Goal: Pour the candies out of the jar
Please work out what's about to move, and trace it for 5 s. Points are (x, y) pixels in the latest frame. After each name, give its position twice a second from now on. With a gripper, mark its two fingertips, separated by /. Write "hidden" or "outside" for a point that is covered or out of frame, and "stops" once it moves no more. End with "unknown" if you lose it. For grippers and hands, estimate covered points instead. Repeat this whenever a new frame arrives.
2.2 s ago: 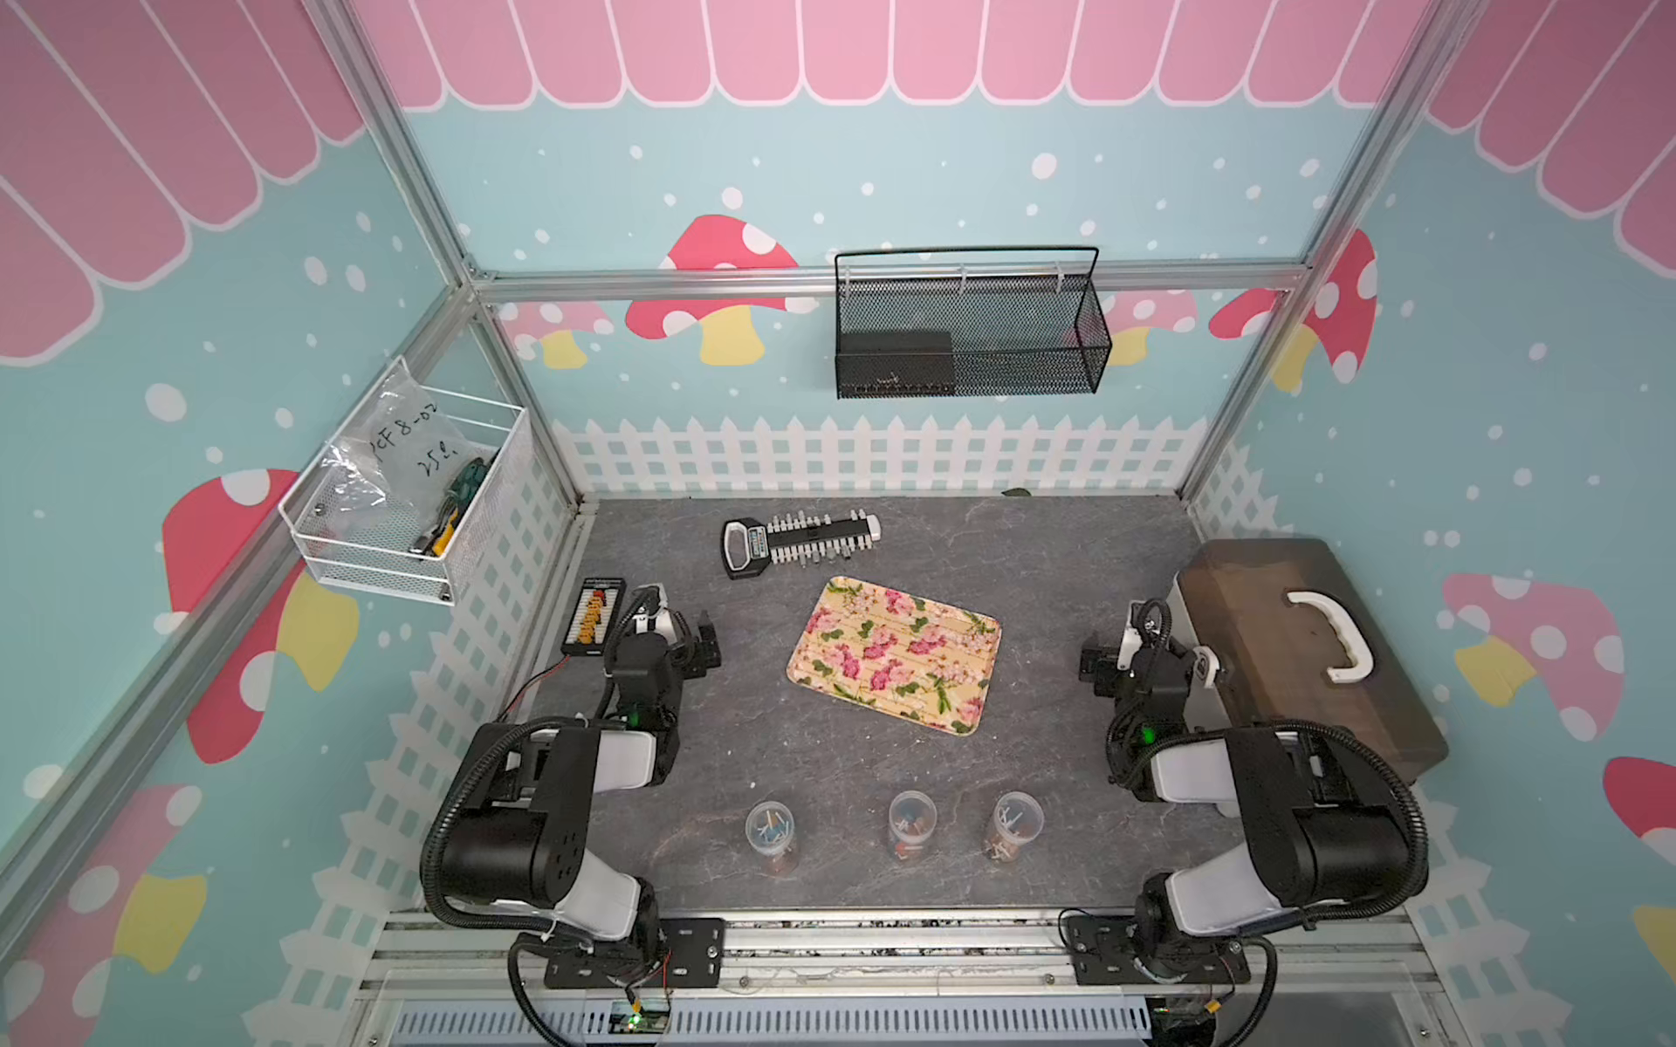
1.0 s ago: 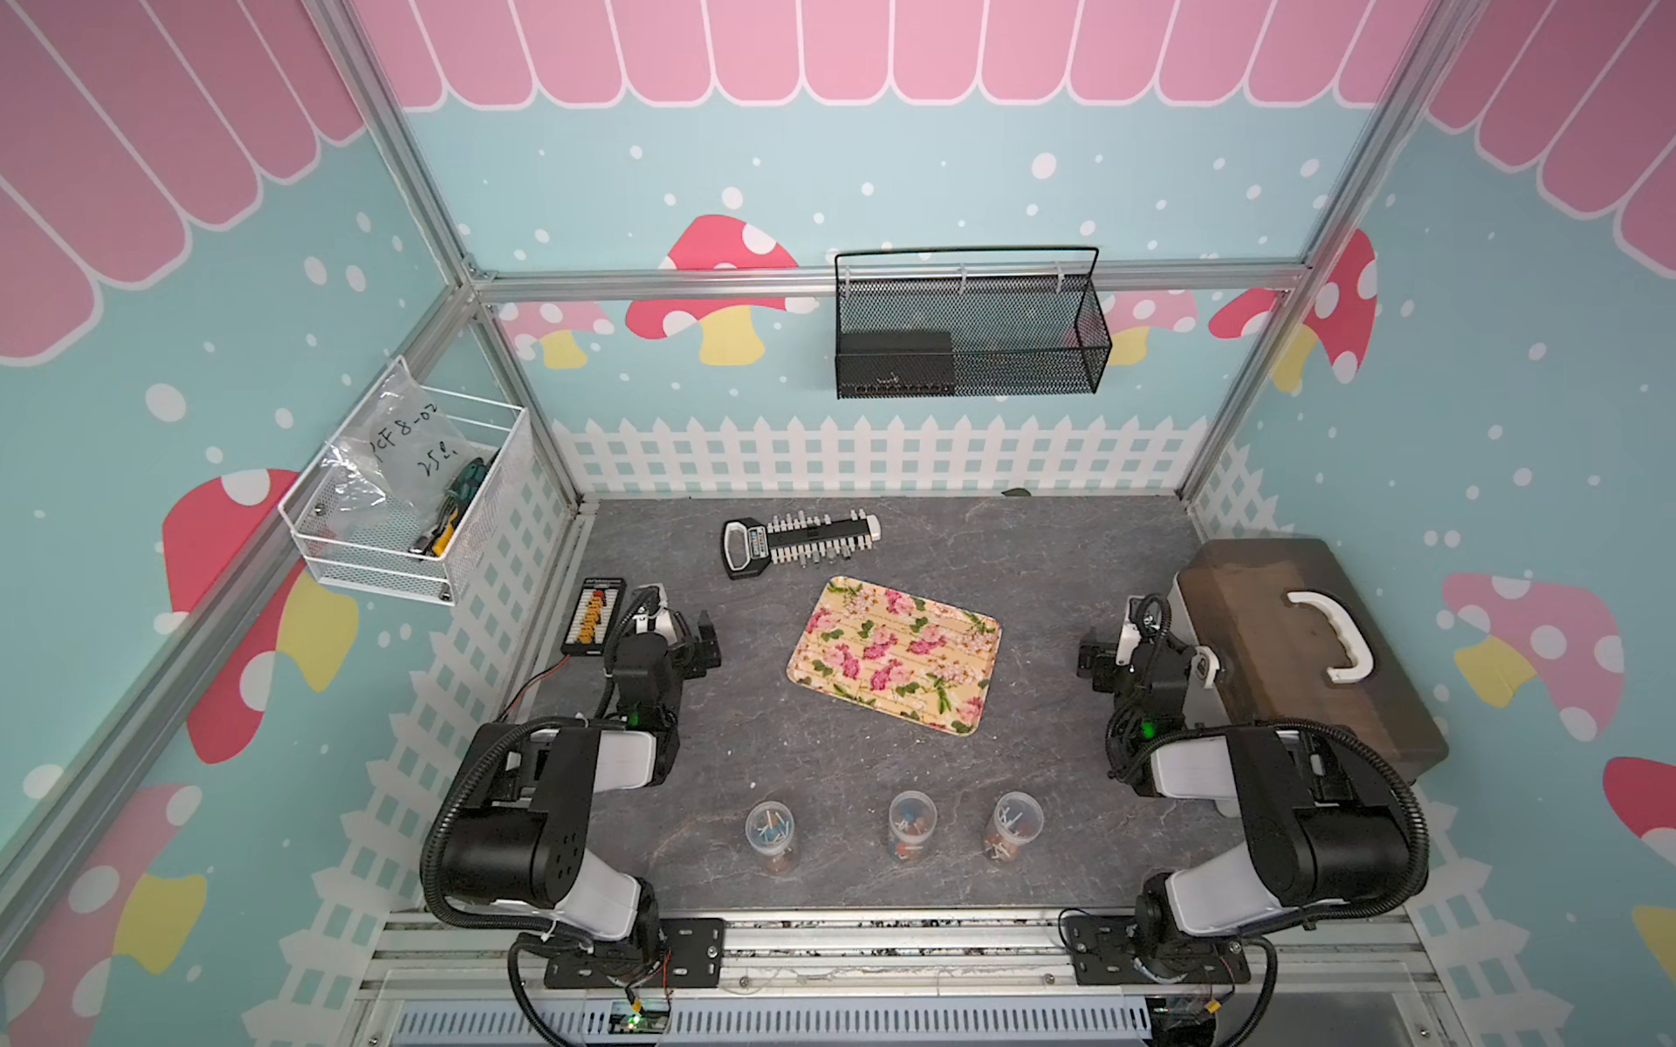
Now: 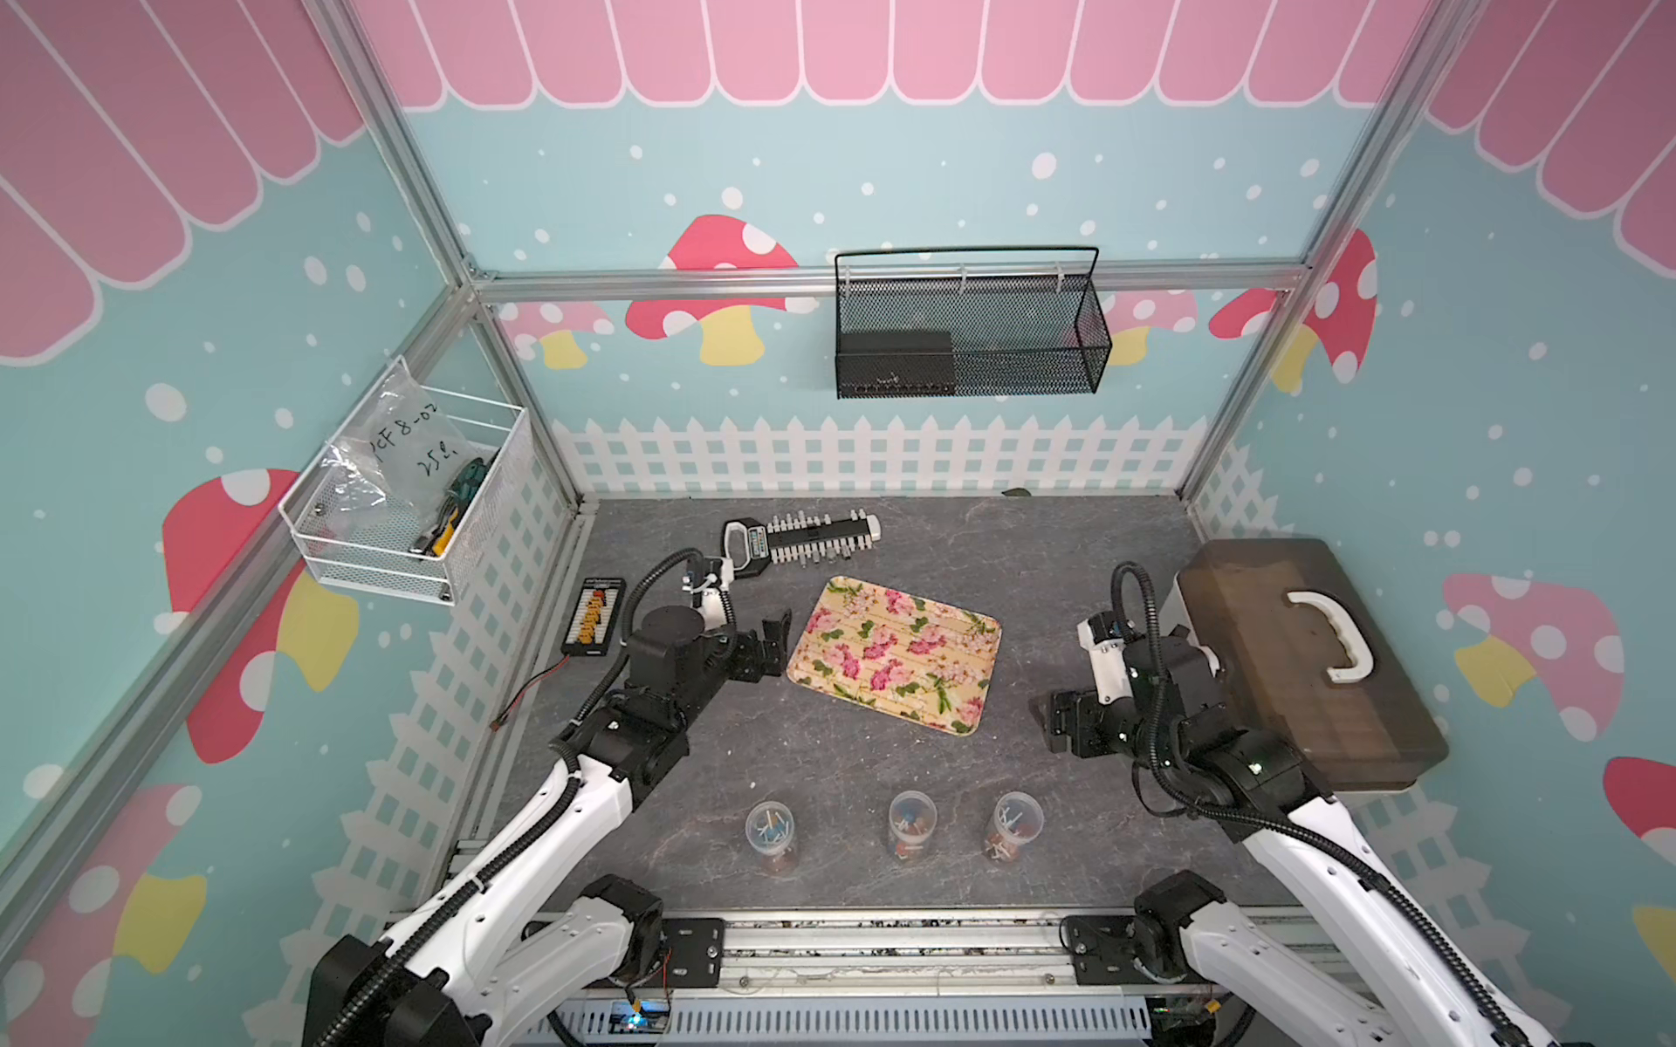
clear lidded candy jar: (1011, 827) (1011, 827) (1011, 827) (1011, 827) (1011, 827) (964, 729) (913, 636) (899, 647) (893, 647) (896, 647) (880, 626)
robot's left gripper: (721, 605)/(788, 613) (745, 601)/(811, 614) (757, 615)/(820, 628) (759, 620)/(820, 632) (760, 625)/(821, 638) (801, 607)/(854, 636) (869, 601)/(894, 663) (896, 643)/(906, 703) (894, 652)/(902, 697) (897, 653)/(907, 697) (877, 628)/(898, 665)
robot's right gripper: (1031, 703)/(1090, 696) (1008, 760)/(1066, 748) (996, 800)/(1052, 782) (993, 827)/(1038, 808) (1001, 827)/(1036, 813) (984, 710)/(1018, 694) (909, 654)/(929, 625) (898, 655)/(910, 623) (901, 655)/(911, 624) (902, 655)/(913, 624) (933, 606)/(969, 573)

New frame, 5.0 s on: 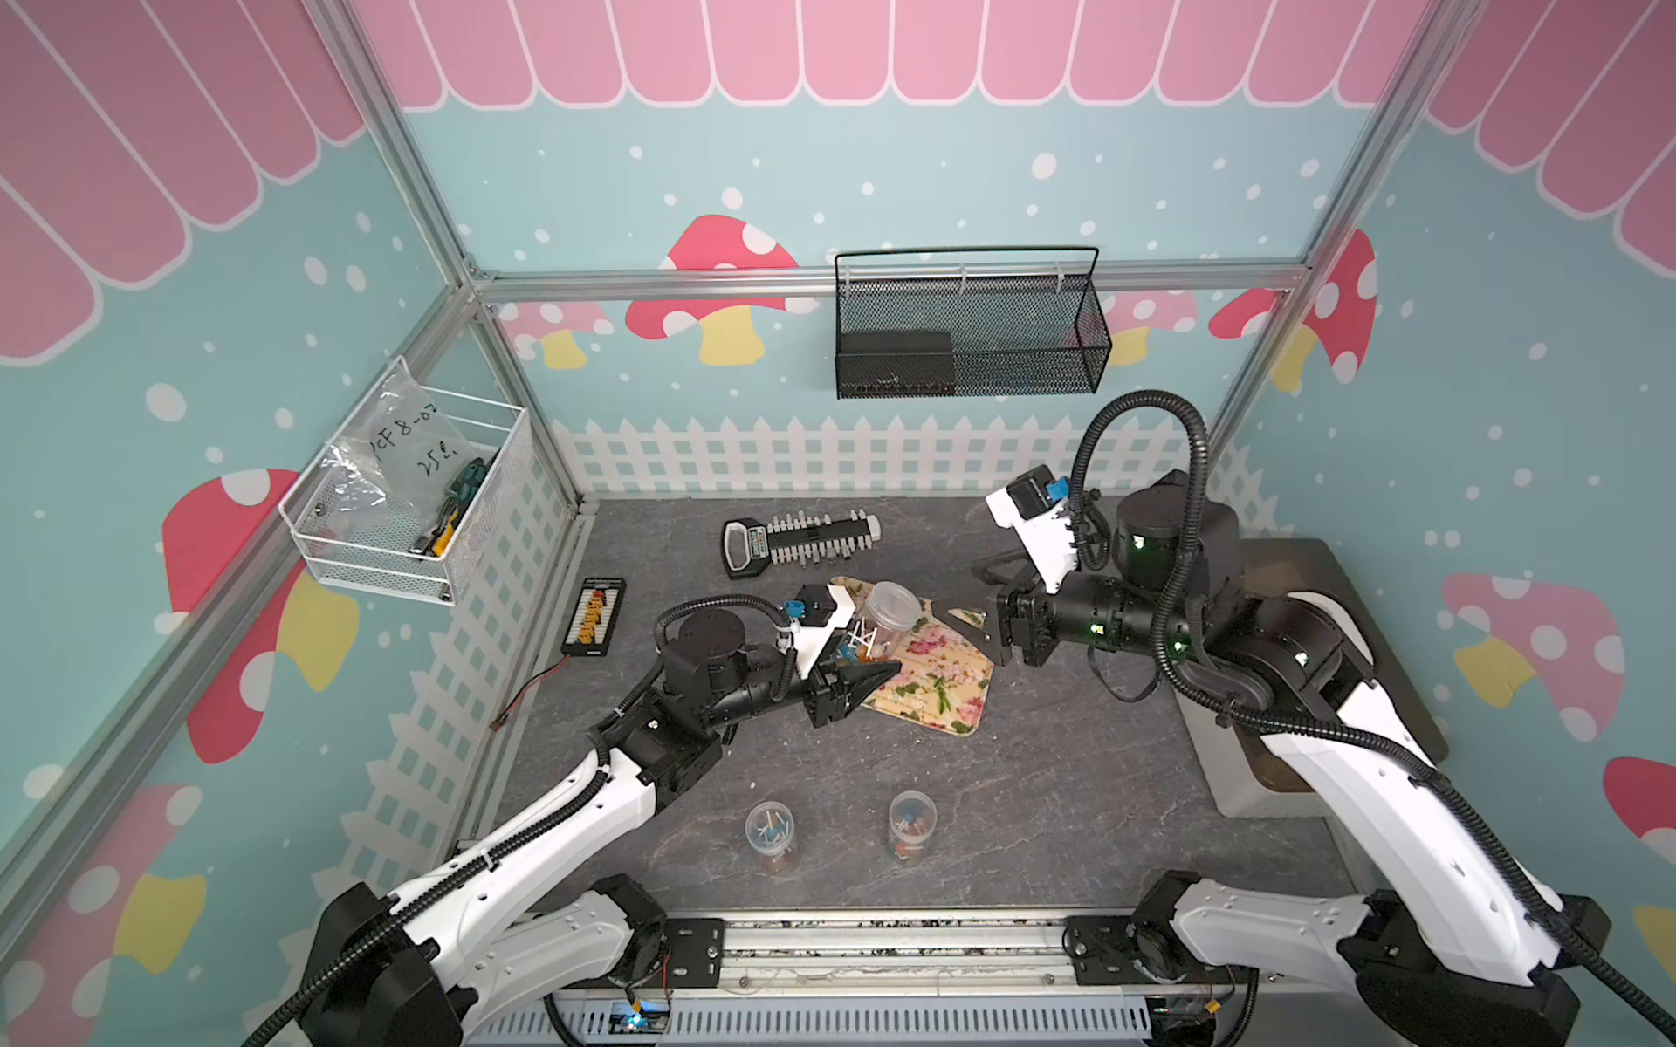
clear lidded candy jar: (880, 626) (864, 602) (854, 597) (854, 598) (854, 599) (854, 599) (854, 604) (849, 617) (843, 612) (849, 609) (862, 612)
robot's left gripper: (877, 628)/(898, 665) (863, 605)/(890, 636) (855, 603)/(884, 631) (860, 604)/(889, 630) (864, 605)/(893, 630) (864, 605)/(893, 630) (874, 609)/(898, 636) (879, 627)/(897, 664) (858, 614)/(884, 643) (859, 610)/(889, 638) (868, 619)/(897, 647)
robot's right gripper: (933, 606)/(969, 573) (917, 599)/(955, 581) (870, 580)/(903, 566) (857, 577)/(887, 564) (847, 566)/(879, 554) (855, 573)/(878, 564) (849, 584)/(860, 561) (854, 615)/(848, 581) (860, 586)/(873, 546) (869, 575)/(895, 553) (853, 599)/(883, 578)

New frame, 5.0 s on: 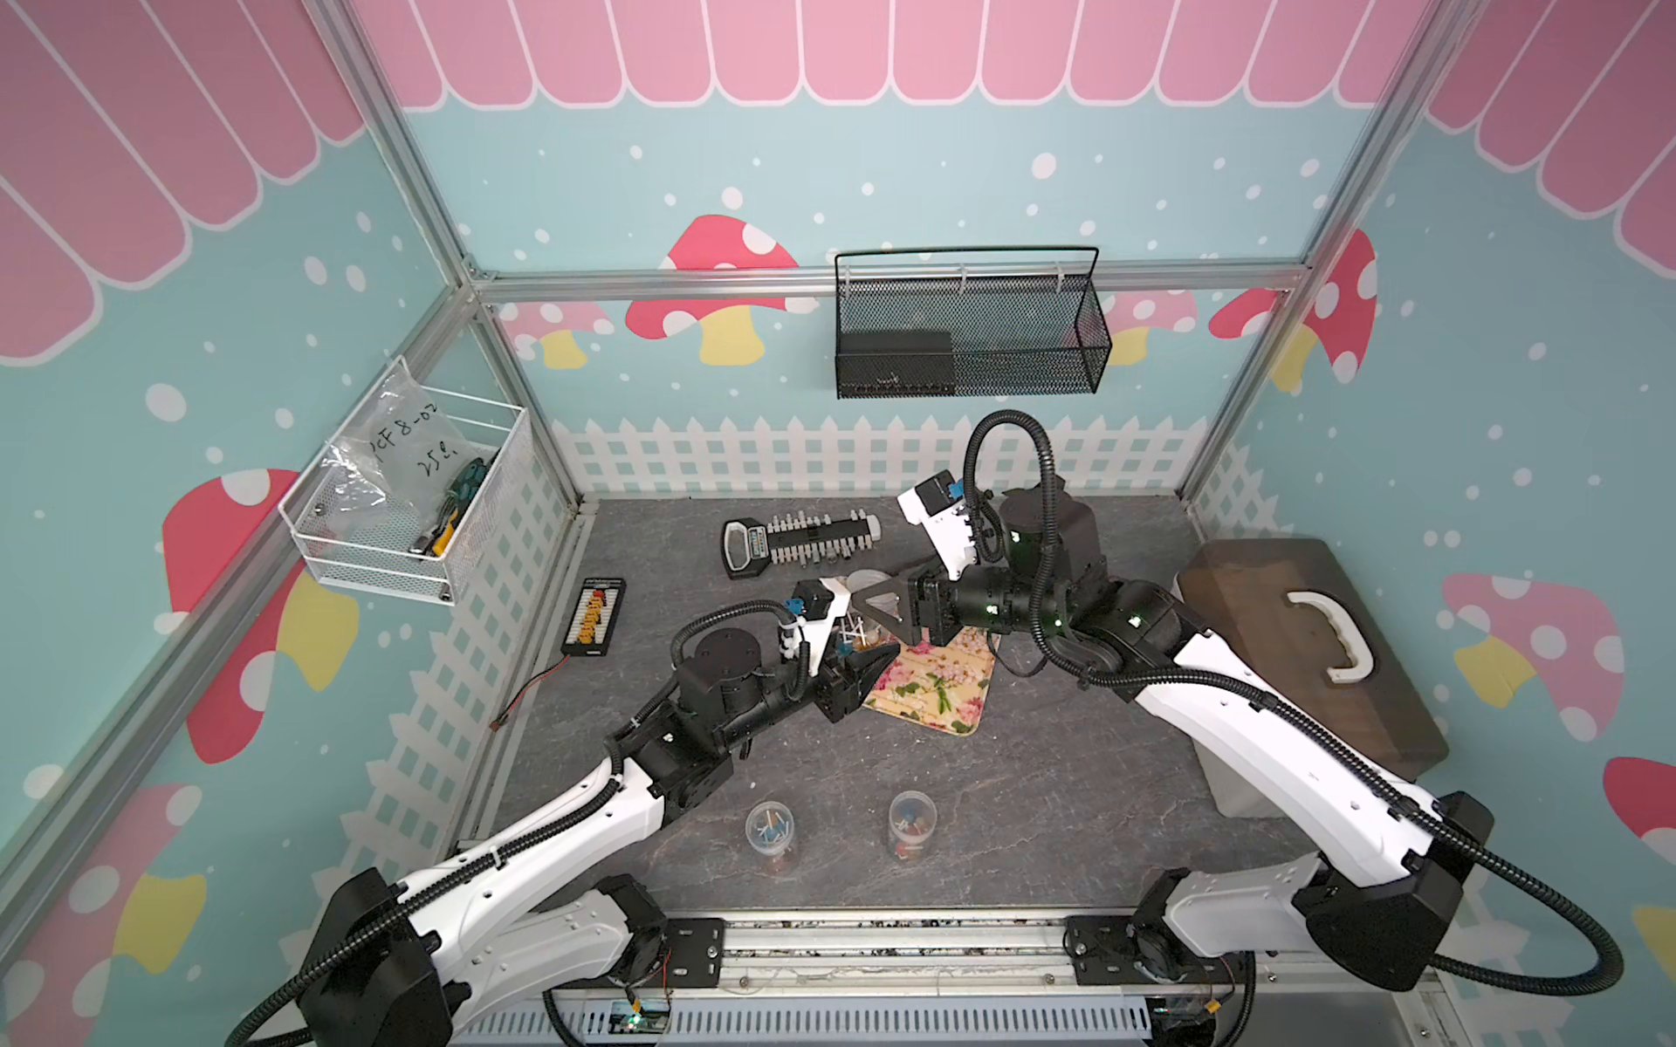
robot's left gripper: (868, 619)/(897, 647) (870, 619)/(899, 648) (867, 622)/(895, 651) (873, 624)/(900, 655) (876, 626)/(903, 656) (879, 626)/(905, 656) (896, 640)/(916, 677) (891, 634)/(913, 669) stops
robot's right gripper: (853, 599)/(883, 577) (851, 606)/(874, 588) (852, 607)/(873, 591) (858, 591)/(882, 570) (855, 593)/(876, 573) (857, 595)/(874, 580) (871, 628)/(868, 597) (879, 622)/(886, 578) (881, 601)/(904, 571) (855, 617)/(877, 592) (852, 609)/(873, 587)

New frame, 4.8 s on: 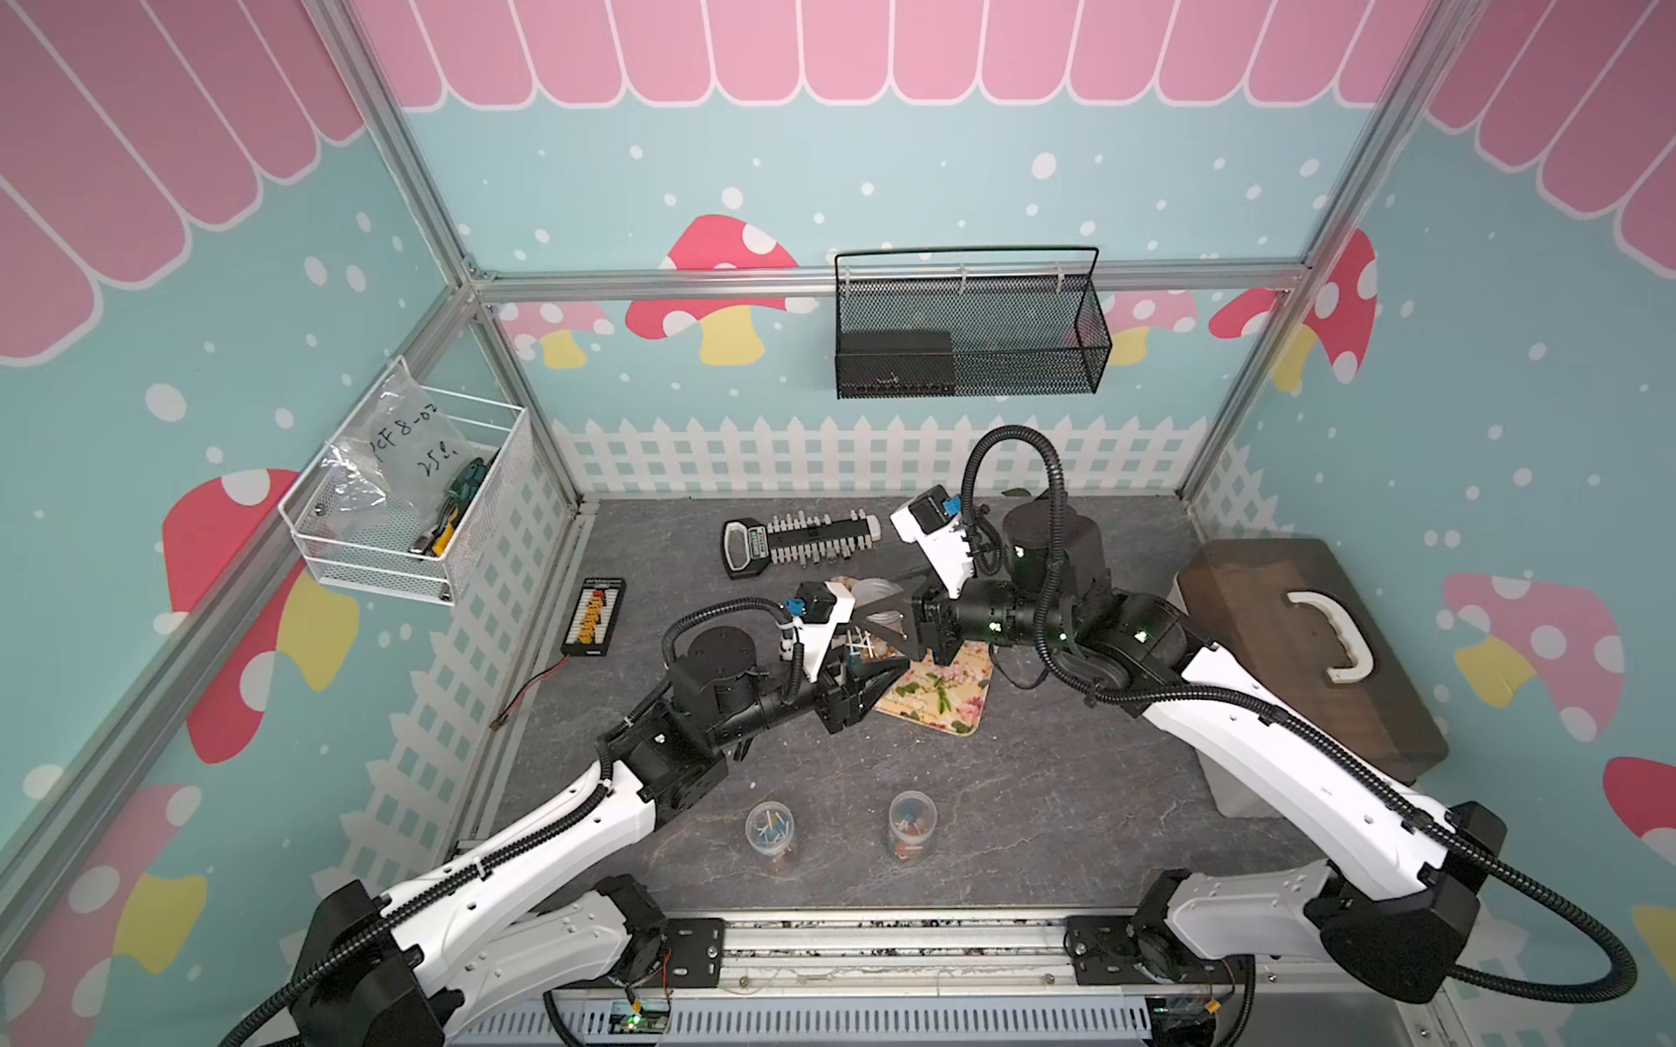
robot's right gripper: (855, 613)/(875, 591) (858, 612)/(875, 587) (879, 636)/(878, 599) (918, 611)/(932, 562) (881, 604)/(900, 579) (869, 602)/(890, 576) (864, 609)/(883, 583) (866, 618)/(876, 586) (884, 648)/(879, 601) (910, 615)/(927, 575) (877, 624)/(899, 592)

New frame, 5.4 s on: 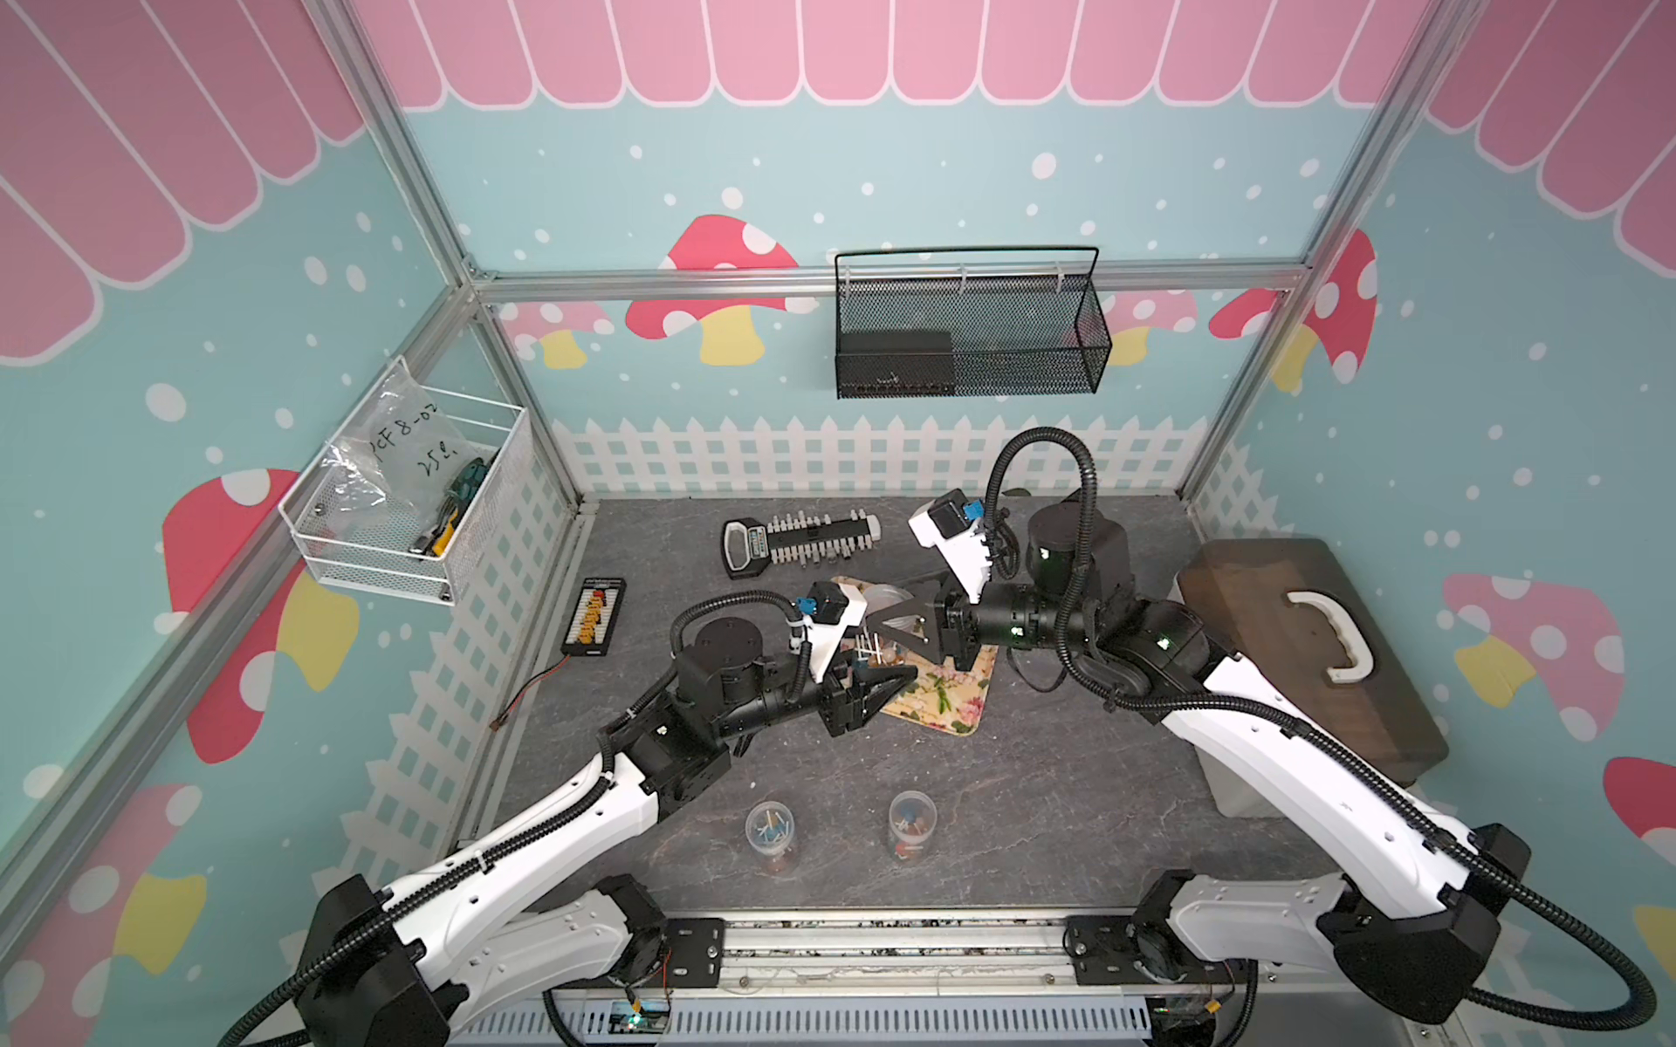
robot's right gripper: (871, 618)/(885, 597) (879, 628)/(882, 599) (888, 648)/(882, 598) (908, 621)/(924, 579) (878, 628)/(897, 594) (872, 620)/(887, 596) (886, 636)/(886, 602) (896, 632)/(901, 568) (890, 629)/(910, 591) (877, 626)/(893, 598) (888, 632)/(894, 598)

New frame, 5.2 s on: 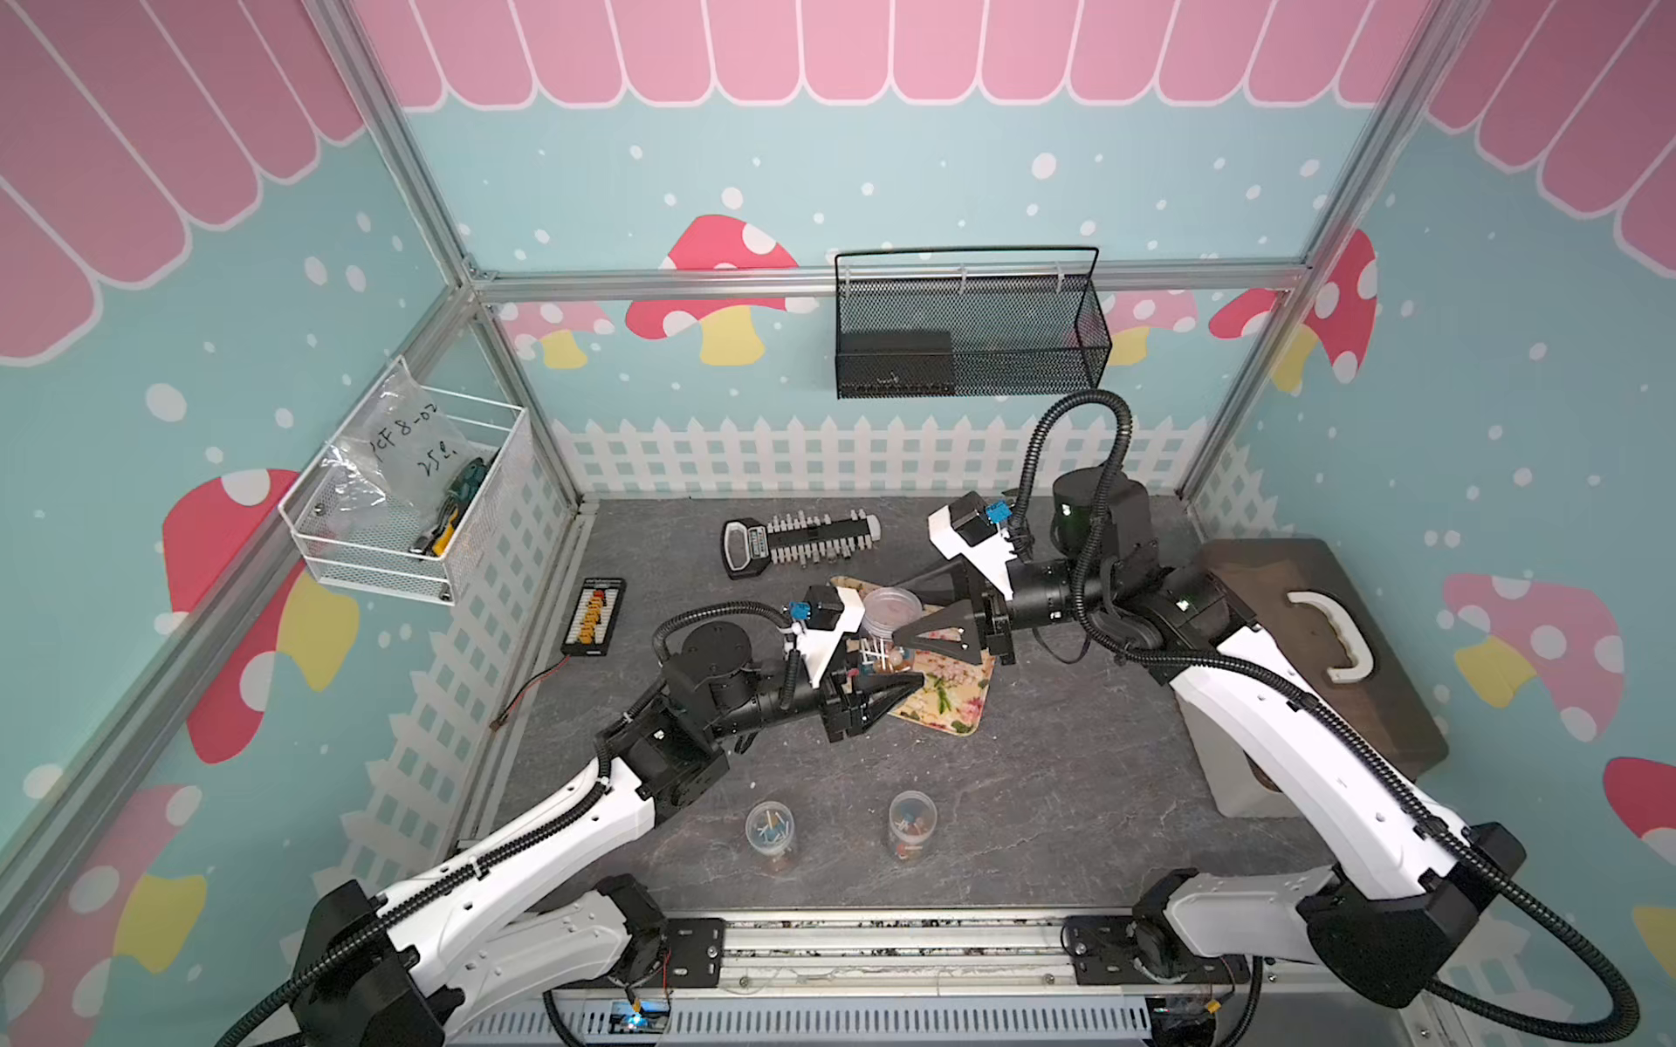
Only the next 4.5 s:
robot's right gripper: (895, 636)/(894, 601) (909, 627)/(913, 571) (897, 617)/(918, 582) (869, 619)/(887, 594) (882, 629)/(888, 595) (898, 636)/(893, 581) (911, 603)/(933, 562) (875, 618)/(899, 585) (871, 622)/(889, 599) (891, 638)/(889, 604)

